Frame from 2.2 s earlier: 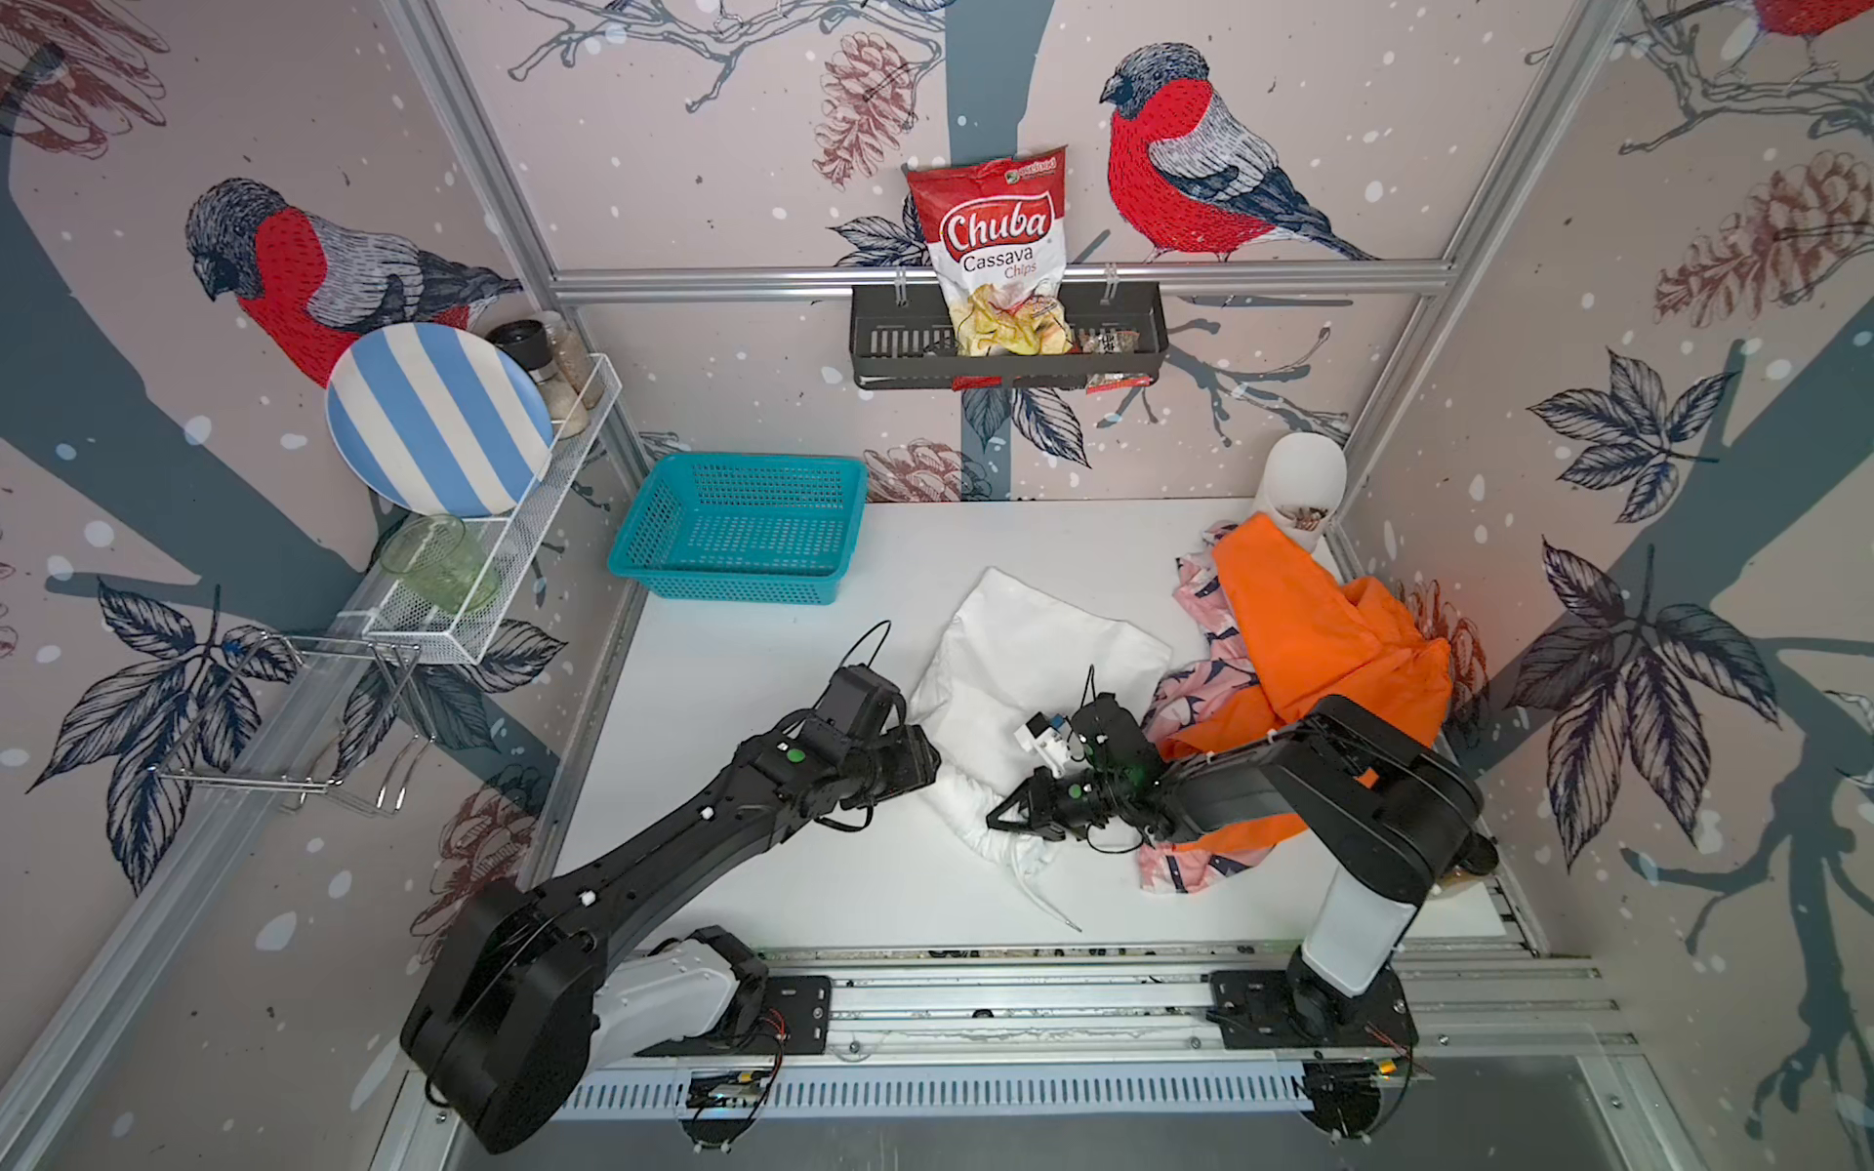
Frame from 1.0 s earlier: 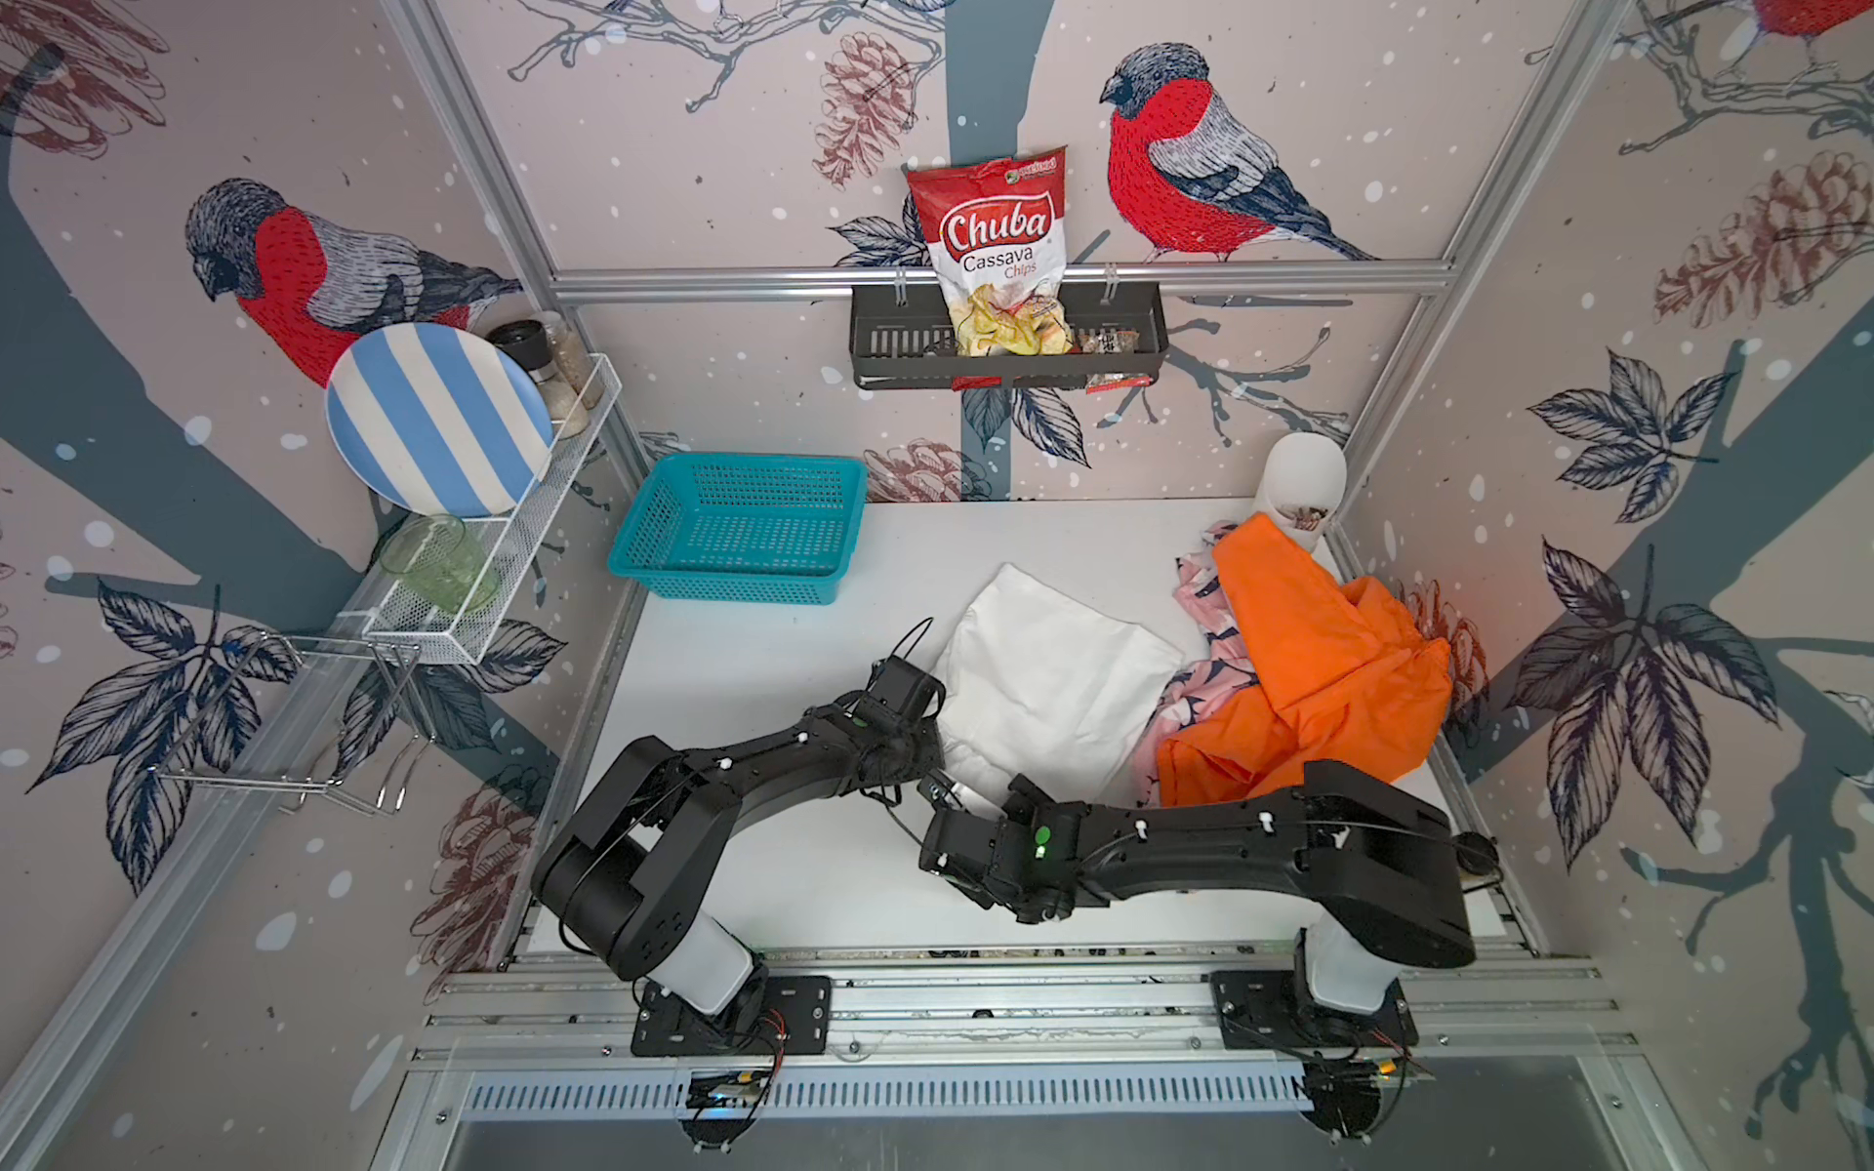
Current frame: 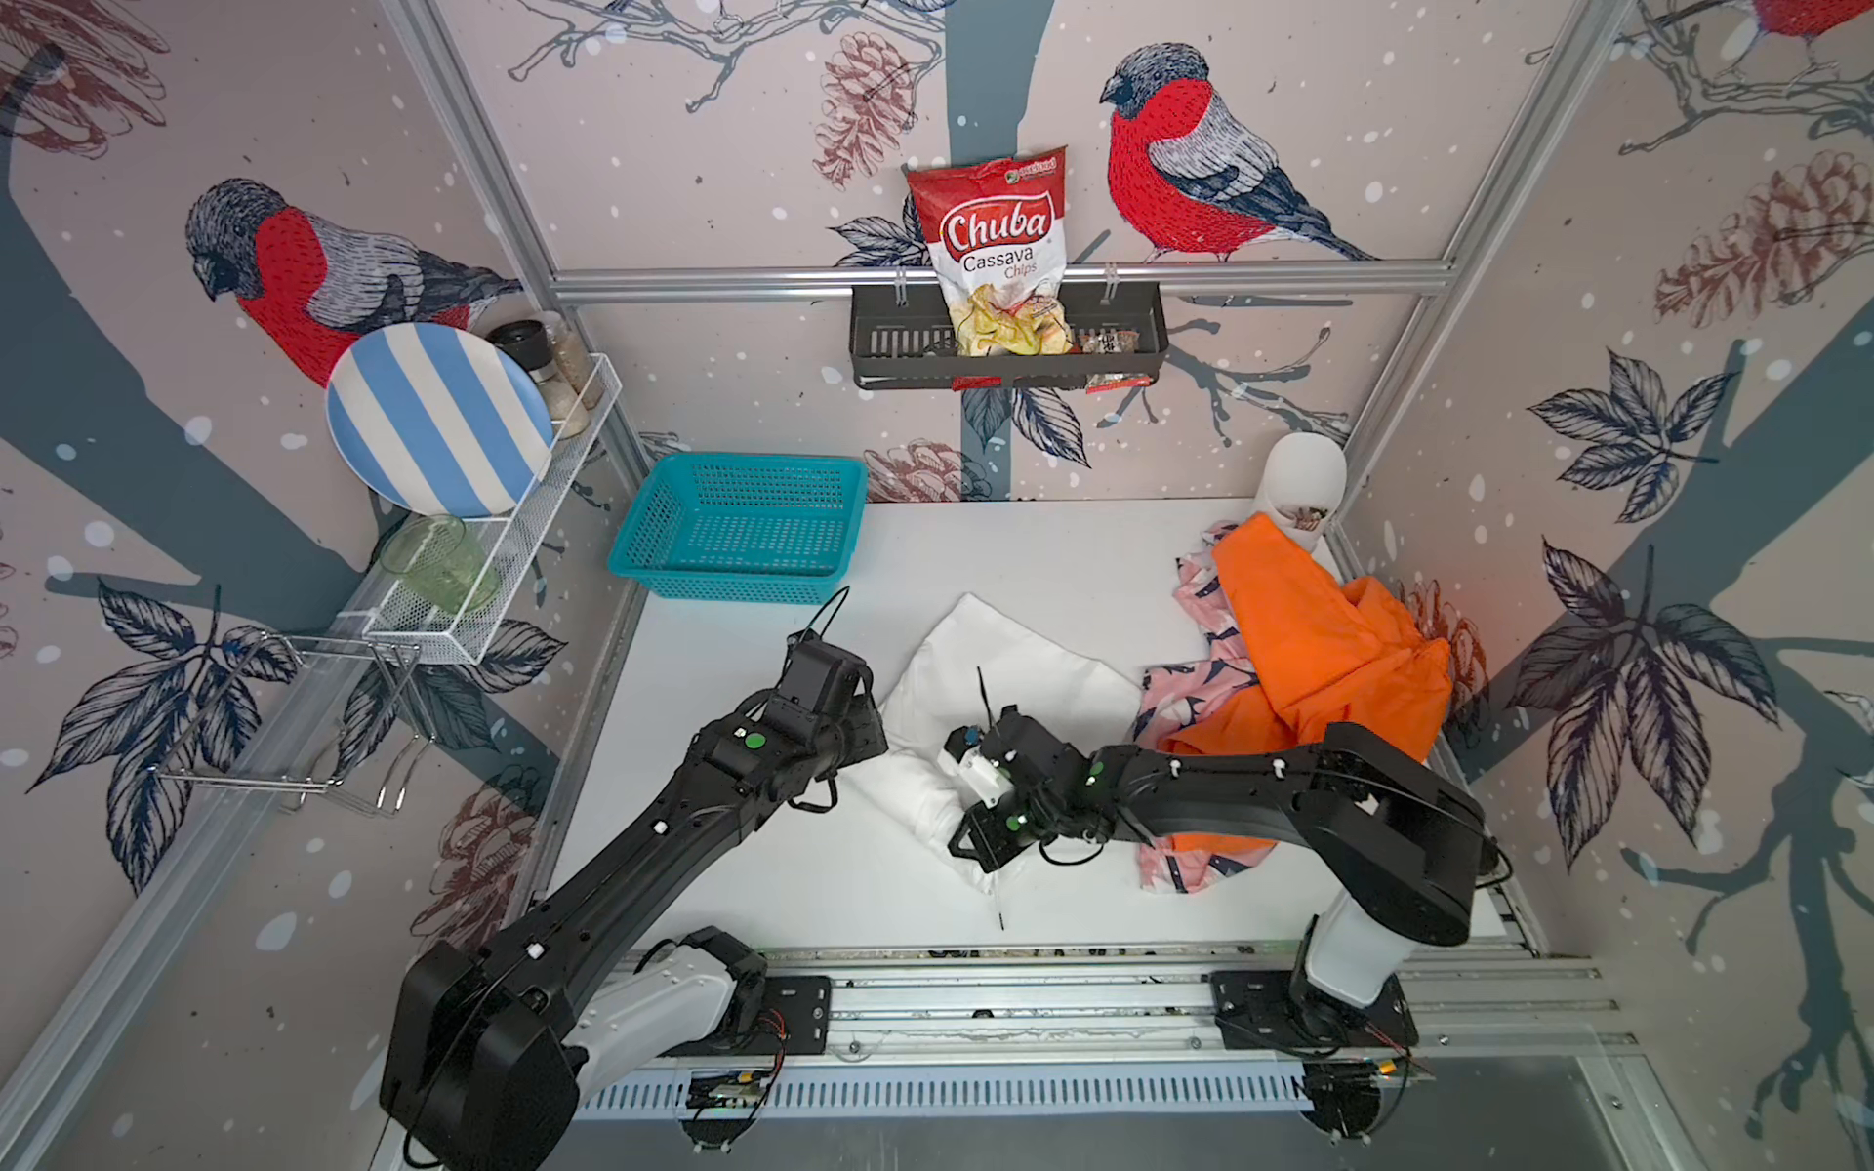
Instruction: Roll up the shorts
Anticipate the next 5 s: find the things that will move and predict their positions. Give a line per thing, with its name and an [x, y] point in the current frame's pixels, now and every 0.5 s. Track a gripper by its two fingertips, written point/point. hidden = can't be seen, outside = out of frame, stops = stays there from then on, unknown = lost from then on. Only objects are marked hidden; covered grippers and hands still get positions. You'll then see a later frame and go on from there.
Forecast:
white shorts: [993, 729] [1007, 715] [1015, 707] [1024, 698] [1019, 688] [1016, 691] [1012, 699] [989, 724] [983, 729] [984, 725] [957, 735]
robot's left gripper: [840, 731]/[878, 718] [875, 747]/[910, 736] [881, 753]/[913, 744] [884, 750]/[914, 743] [900, 737]/[901, 737] [894, 739]/[896, 739] [885, 737]/[899, 734] [836, 717]/[878, 706] [866, 732]/[912, 721] [898, 686]/[944, 678] [912, 678]/[931, 675]
robot's right gripper: [952, 851]/[954, 850] [993, 820]/[1002, 825] [991, 778]/[1033, 774] [992, 833]/[1037, 786] [1050, 798]/[1051, 796] [991, 840]/[1033, 773] [993, 799]/[998, 787] [954, 837]/[957, 834] [993, 814]/[1000, 817] [981, 789]/[989, 789] [953, 801]/[957, 800]

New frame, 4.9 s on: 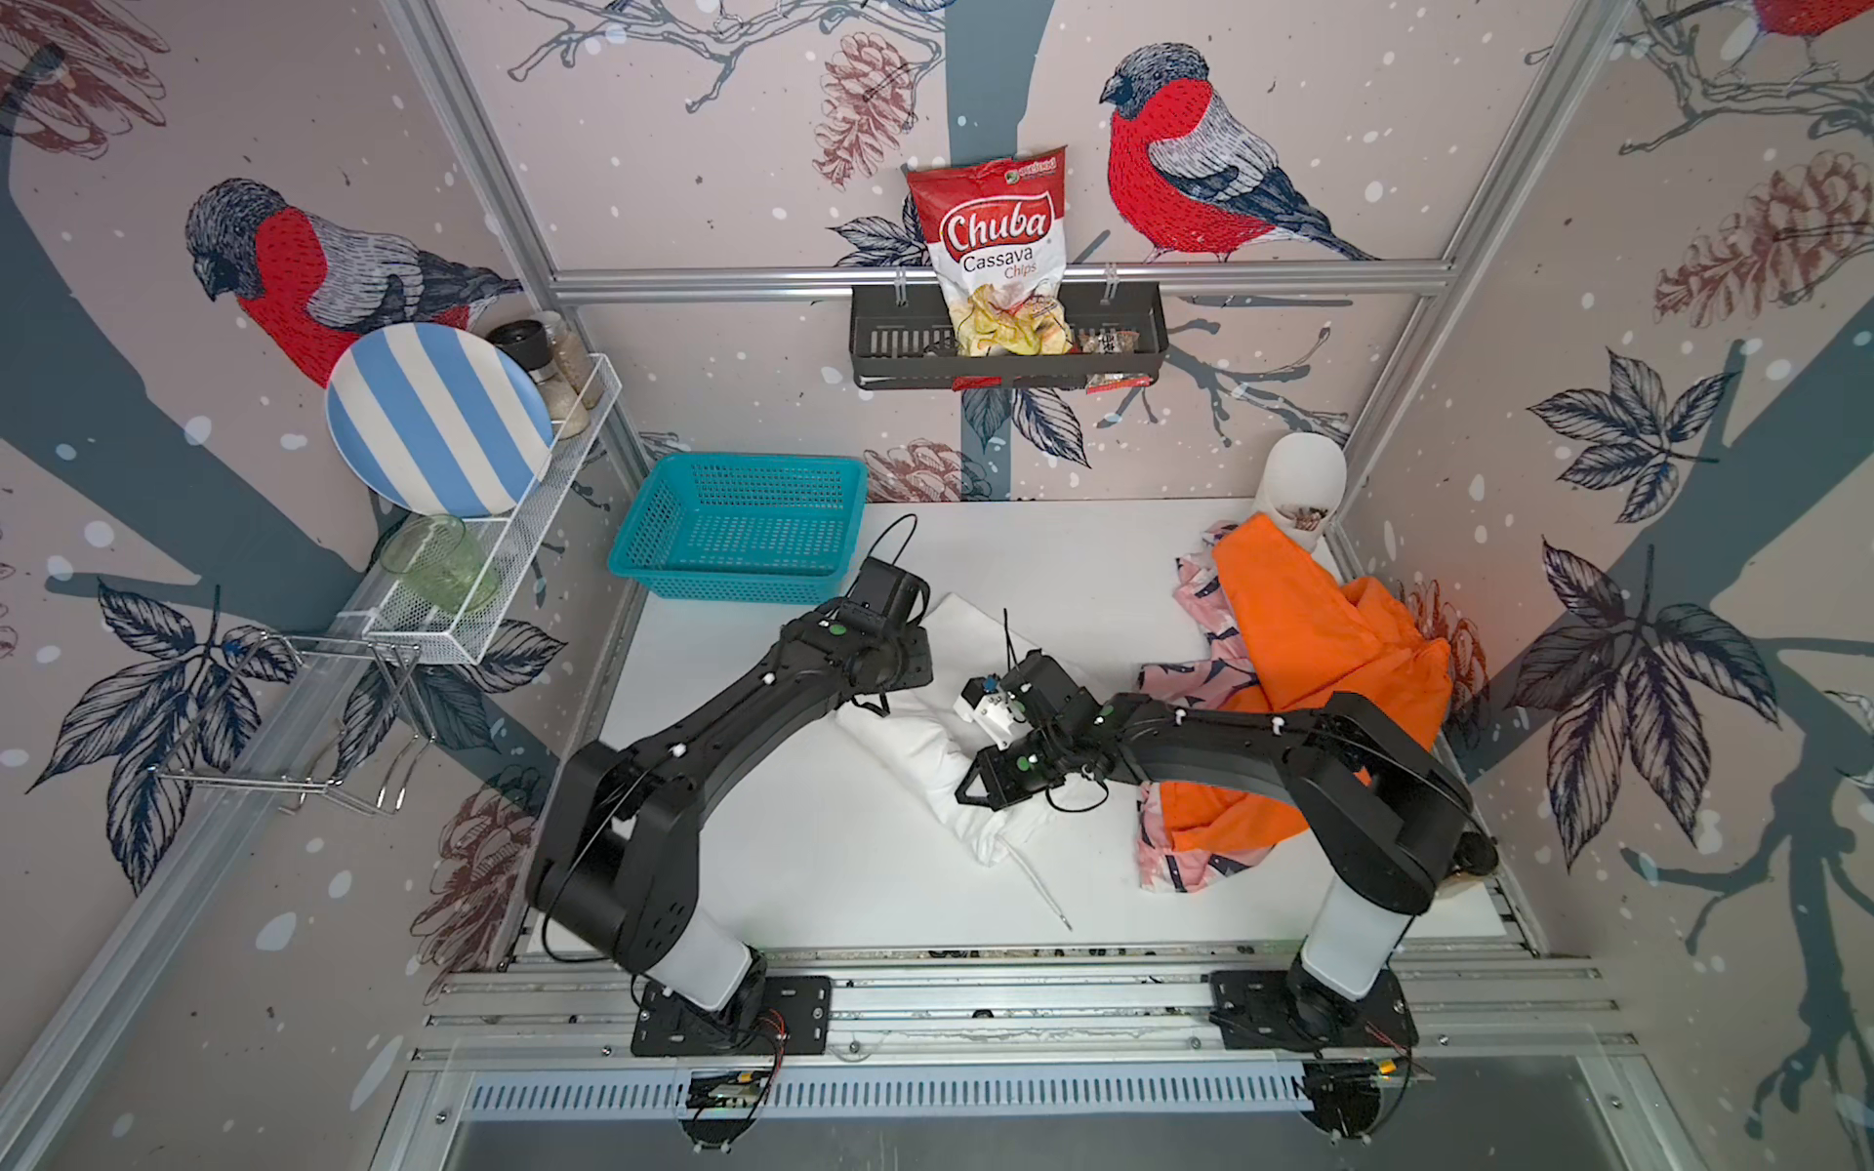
robot's left gripper: [895, 666]/[923, 661] [919, 708]/[932, 707] [901, 689]/[920, 688] [856, 737]/[909, 696] [853, 775]/[895, 735] [858, 769]/[877, 754] [855, 769]/[877, 751] [838, 775]/[881, 740] [802, 751]/[862, 708] [858, 752]/[919, 721] [862, 749]/[889, 738]
robot's right gripper: [958, 799]/[962, 797] [938, 825]/[940, 824] [960, 823]/[962, 823] [954, 827]/[956, 826] [951, 828]/[958, 827] [962, 805]/[1012, 776] [932, 853]/[974, 784] [955, 837]/[962, 825] [931, 857]/[934, 855] [964, 821]/[966, 822] [965, 794]/[986, 800]

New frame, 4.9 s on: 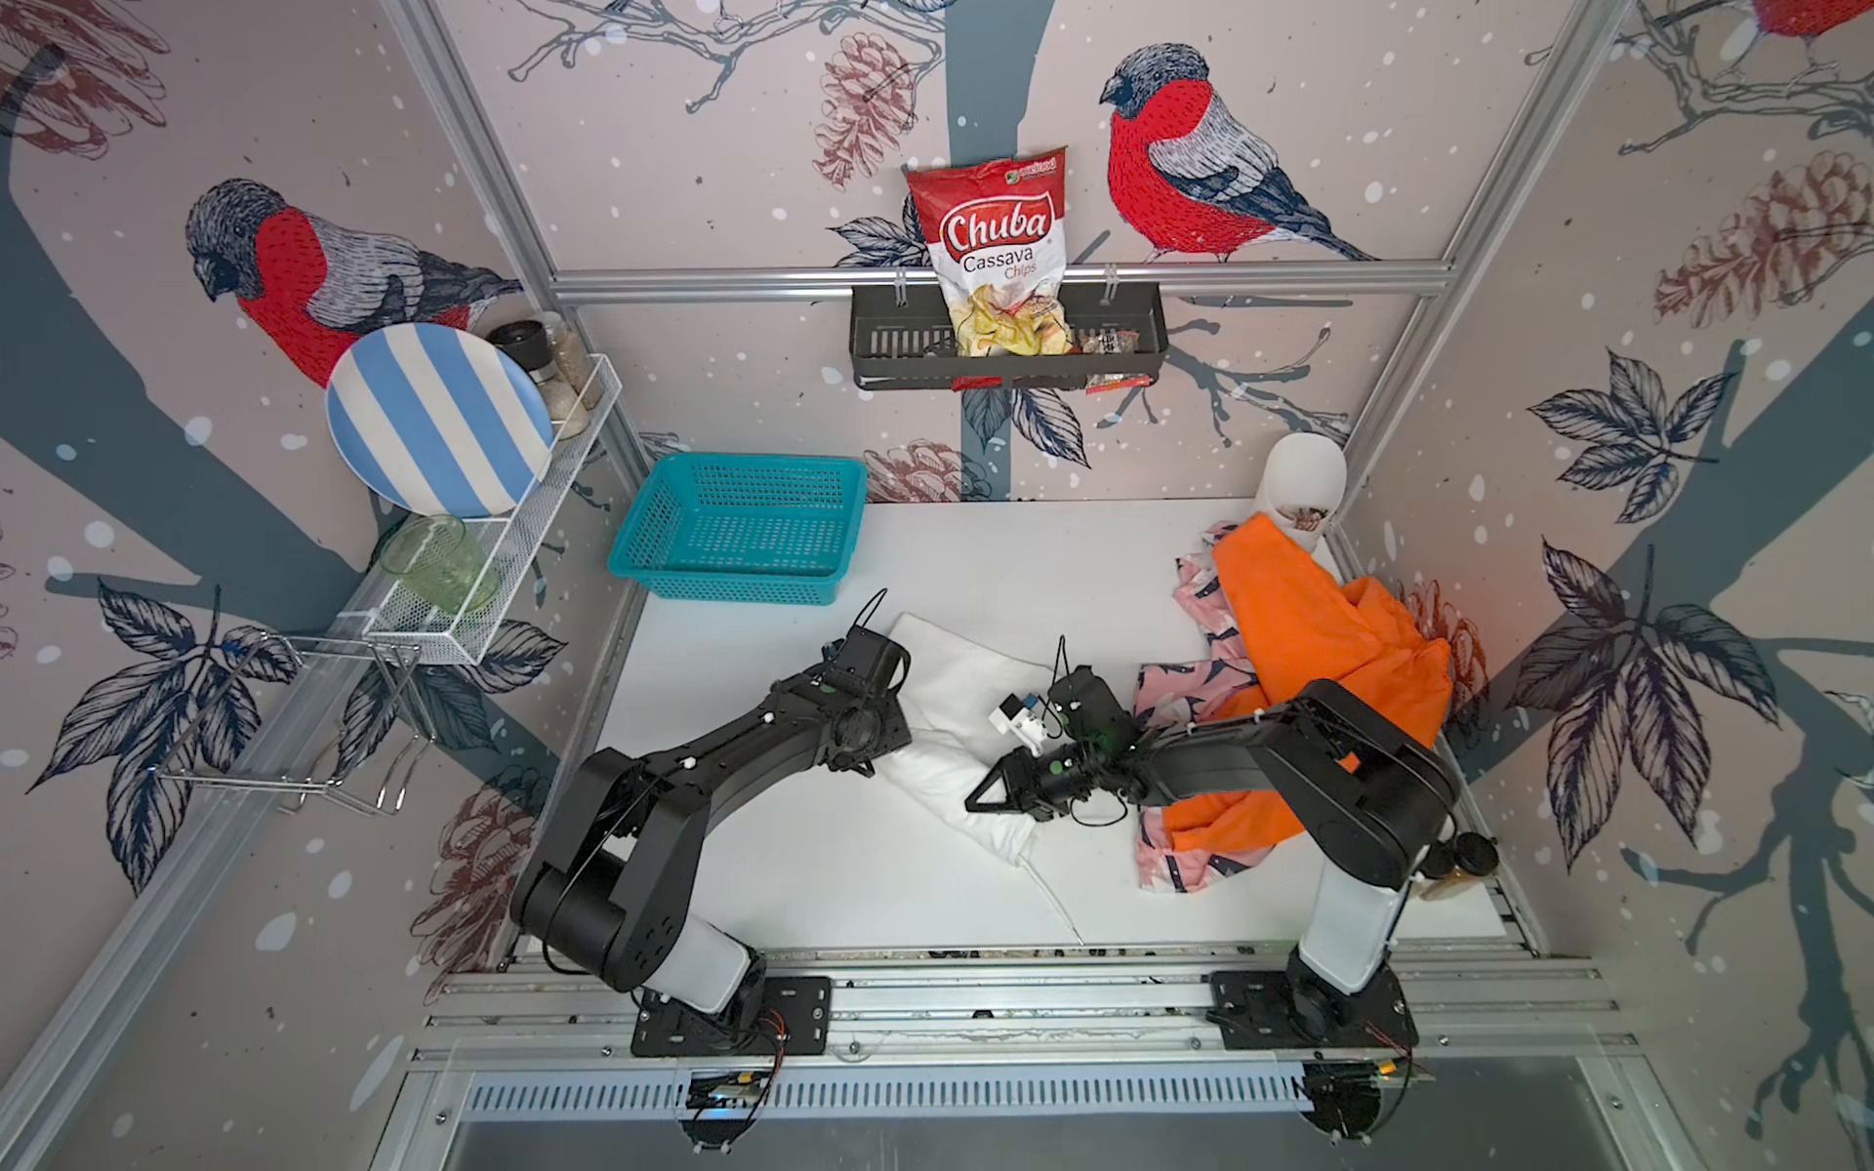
white shorts: [969, 738] [976, 733] [976, 737] [973, 746] [956, 763] stops
robot's left gripper: [866, 742]/[897, 729] [864, 750]/[890, 740] [865, 746]/[892, 736] [854, 749]/[901, 732] [832, 736]/[889, 714] [829, 763]/[884, 736] [846, 751]/[903, 725] [855, 750]/[885, 737] [852, 771]/[857, 768] [855, 767]/[860, 764] [860, 755]/[865, 753]
robot's right gripper: [968, 807]/[981, 813] [949, 782]/[1001, 747] [955, 846]/[989, 783] [977, 823]/[981, 816] [946, 865]/[952, 860] [938, 862]/[943, 859] [946, 861]/[952, 860] [956, 863]/[962, 861] [952, 821]/[992, 799] [938, 849]/[980, 785] [945, 858]/[956, 837]

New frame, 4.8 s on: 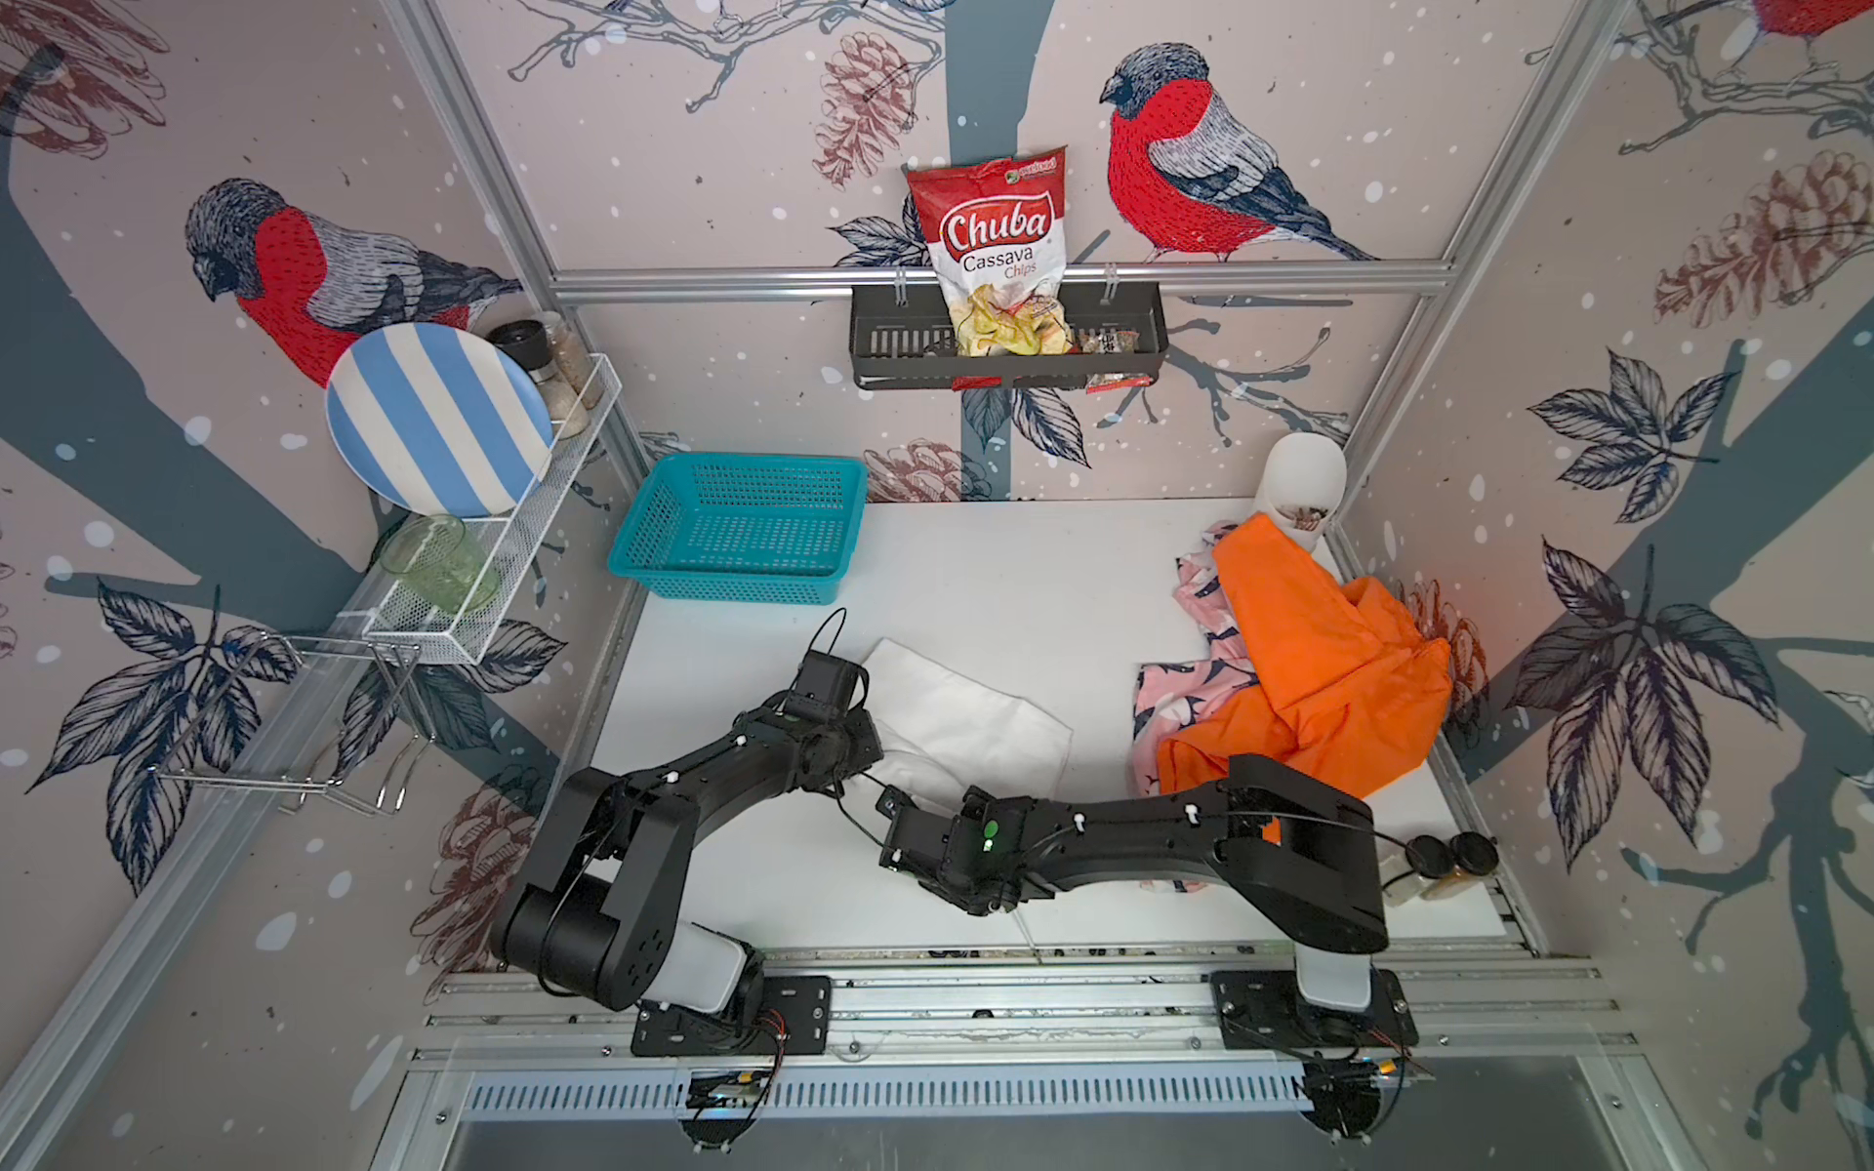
white shorts: [955, 758] [952, 764] [940, 773] [938, 776] [936, 779] [934, 782] [938, 780] [942, 778] [946, 776] [933, 785] [929, 793]
robot's left gripper: [858, 760]/[863, 758] [836, 758]/[876, 743] [837, 764]/[861, 755] [844, 753]/[866, 745] [828, 751]/[874, 736] [809, 746]/[866, 723] [840, 745]/[874, 732] [853, 741]/[864, 737] [854, 740]/[865, 737] [836, 738]/[869, 728] [806, 718]/[860, 699]
robot's right gripper: [949, 869]/[979, 813] [945, 858]/[952, 849] [926, 856]/[969, 820] [930, 863]/[963, 808] [952, 847]/[956, 839] [925, 870]/[931, 866] [950, 851]/[956, 850] [945, 810]/[990, 782] [943, 857]/[982, 794] [967, 844]/[973, 834] [937, 885]/[943, 881]

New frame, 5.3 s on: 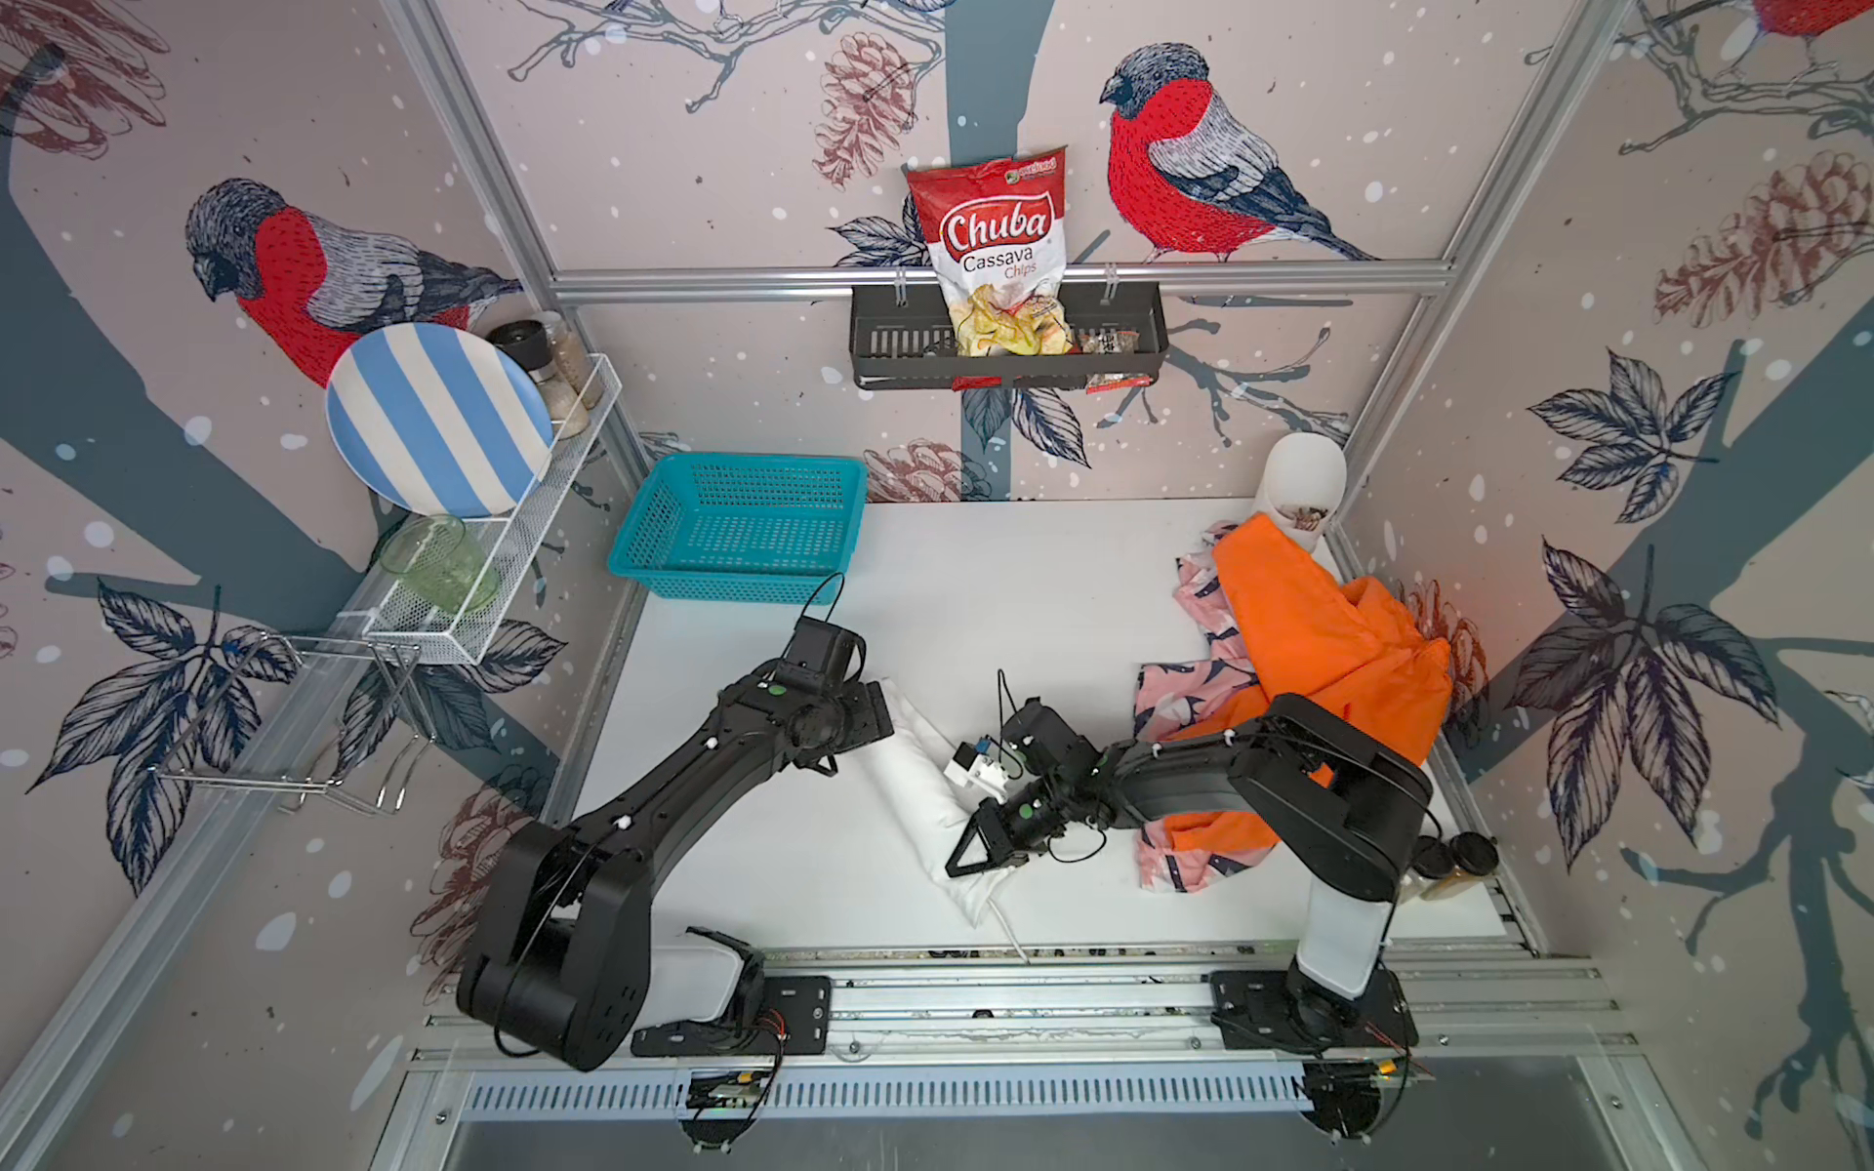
robot's left gripper: [830, 736]/[883, 717] [842, 740]/[881, 727] [841, 743]/[881, 730] [840, 744]/[881, 731] [838, 741]/[882, 727] [820, 705]/[873, 685] [876, 715]/[903, 706] [881, 713]/[904, 707] [869, 684]/[911, 674] [869, 703]/[921, 669] [904, 780]/[964, 741]
robot's right gripper: [948, 874]/[953, 873] [936, 841]/[970, 830] [936, 835]/[994, 784] [909, 864]/[970, 803] [954, 856]/[975, 836] [953, 862]/[965, 858] [974, 840]/[994, 842] [977, 815]/[1022, 793] [1003, 852]/[1025, 840] [1024, 767]/[1064, 760] [1084, 732]/[1125, 729]

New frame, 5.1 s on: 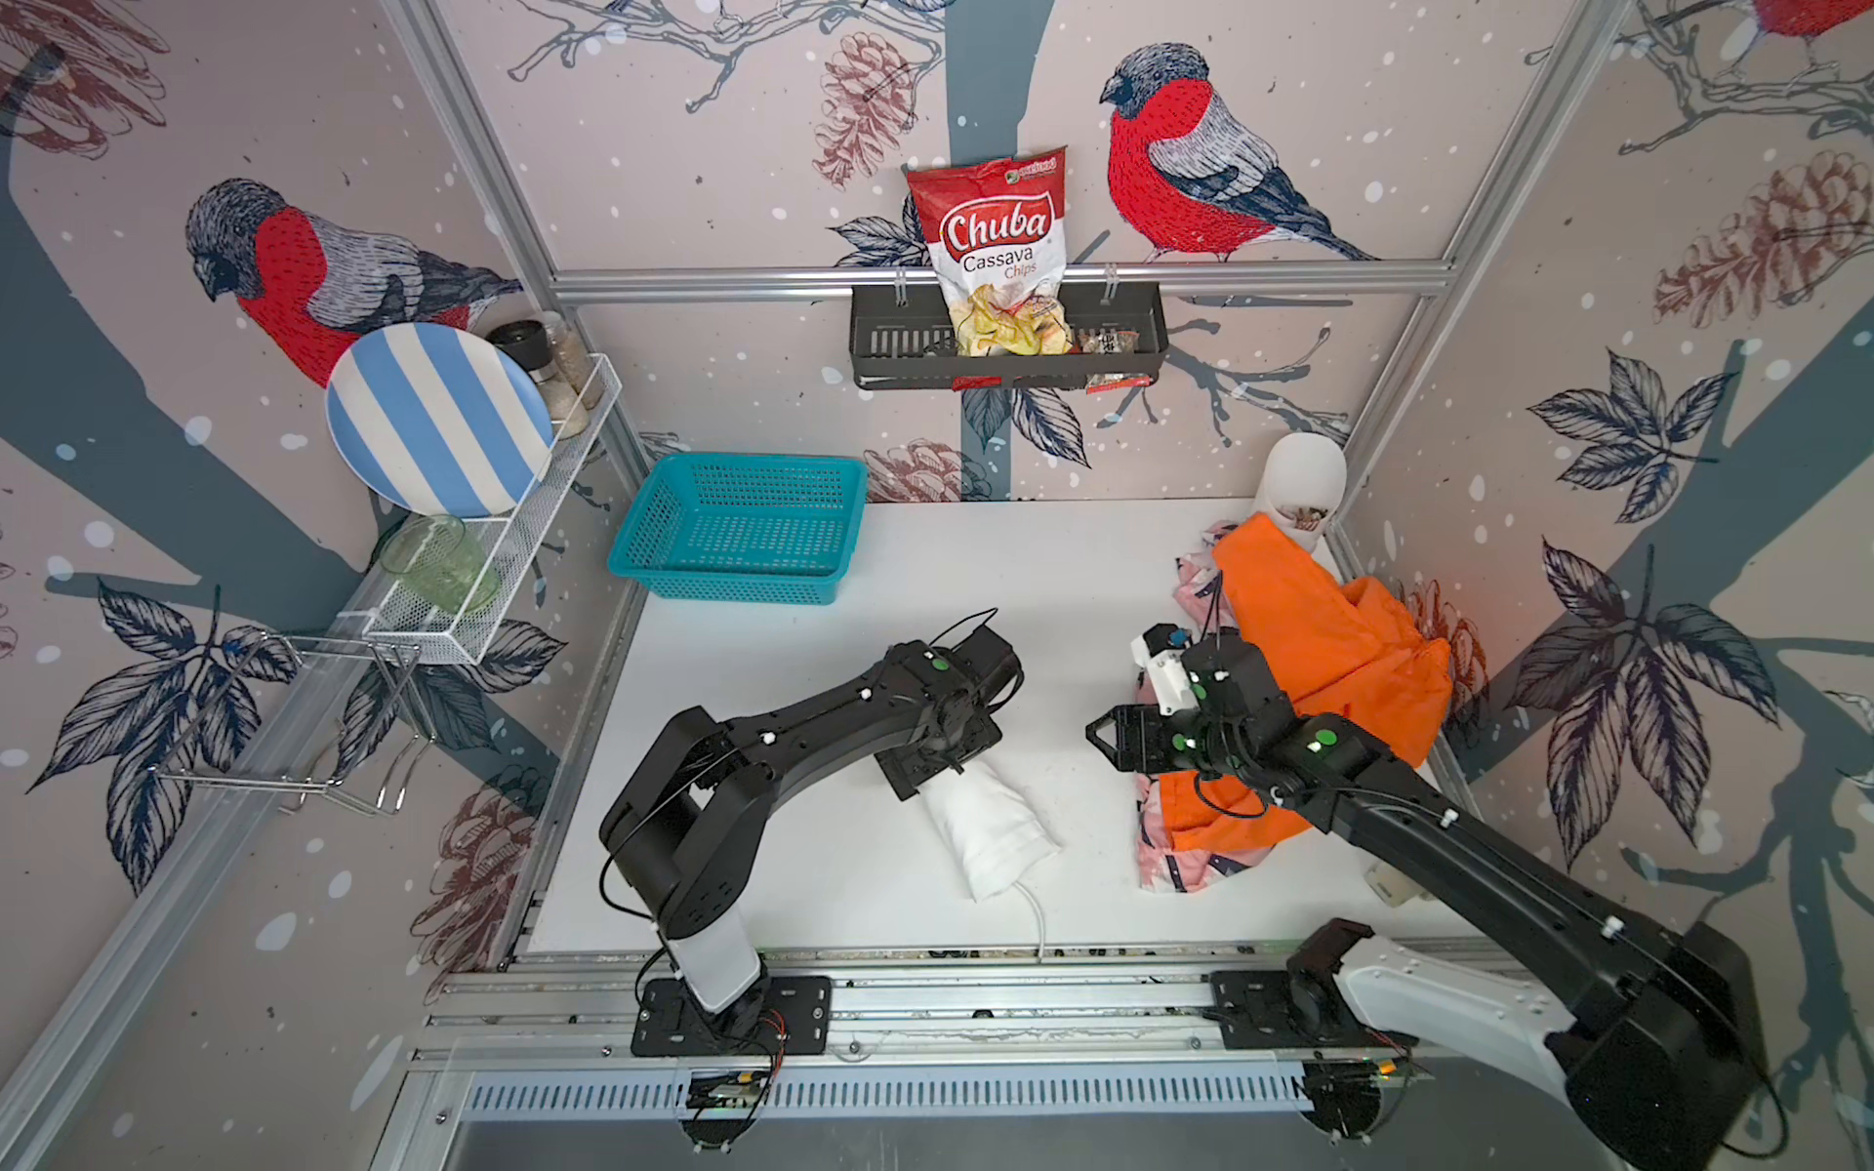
white shorts: [963, 787] [929, 715] [895, 643] [861, 571] [833, 536] [804, 502] [773, 480] [750, 515] stops
robot's left gripper: [910, 779]/[969, 742] [927, 776]/[970, 753] [944, 739]/[948, 737] [855, 554]/[858, 551] [829, 406]/[832, 403] [810, 439]/[811, 436] [772, 487]/[773, 484] [749, 516]/[750, 513] [737, 538]/[746, 492] [740, 525]/[749, 482] [793, 538]/[795, 528]

